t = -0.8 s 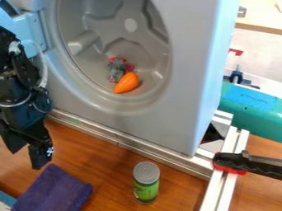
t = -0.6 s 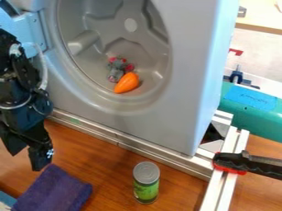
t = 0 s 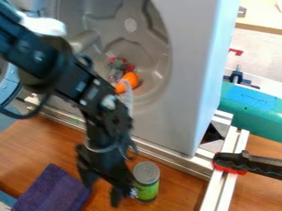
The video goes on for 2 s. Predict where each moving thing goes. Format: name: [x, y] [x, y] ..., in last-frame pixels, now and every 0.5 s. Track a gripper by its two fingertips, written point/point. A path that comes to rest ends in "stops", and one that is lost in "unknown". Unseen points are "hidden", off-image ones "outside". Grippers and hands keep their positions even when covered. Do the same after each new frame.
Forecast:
green tin can: [146, 182] [146, 182] [146, 182] [141, 179] [119, 163]
black robot gripper: [88, 187]/[115, 206] [157, 207]/[188, 209] [169, 204]/[200, 209] [155, 194]/[185, 208] [112, 166]/[140, 179]

